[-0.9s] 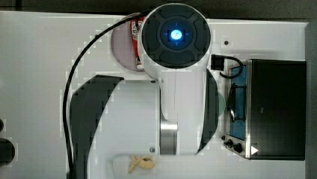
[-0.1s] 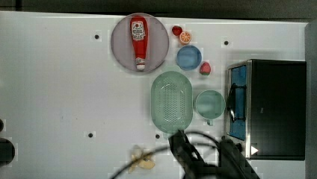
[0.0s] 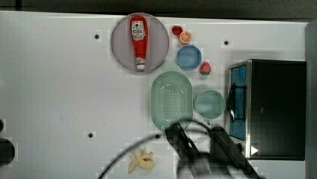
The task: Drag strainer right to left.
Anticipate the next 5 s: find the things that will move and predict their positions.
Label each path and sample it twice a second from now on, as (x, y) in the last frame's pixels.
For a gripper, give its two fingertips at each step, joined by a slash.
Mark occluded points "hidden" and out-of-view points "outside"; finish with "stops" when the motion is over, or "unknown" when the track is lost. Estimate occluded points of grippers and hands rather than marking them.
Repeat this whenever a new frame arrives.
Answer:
green oval strainer: (171, 102) (171, 102) (171, 102) (171, 102) (170, 102) (167, 101) (151, 104) (135, 109) (122, 111) (109, 105) (93, 106)
gripper: (200, 163)/(177, 131) (179, 137)/(168, 115) (174, 119)/(170, 98) (171, 117)/(168, 97) (159, 120)/(157, 100) (152, 115)/(149, 95) (136, 117)/(136, 97) (119, 123)/(117, 103) (109, 123)/(108, 103) (92, 115)/(91, 95) (77, 117)/(78, 97)

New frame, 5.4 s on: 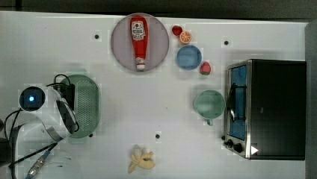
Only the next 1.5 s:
gripper: (63, 114)/(65, 94) (64, 123)/(66, 104) (61, 131)/(59, 107) (109, 123)/(96, 87)

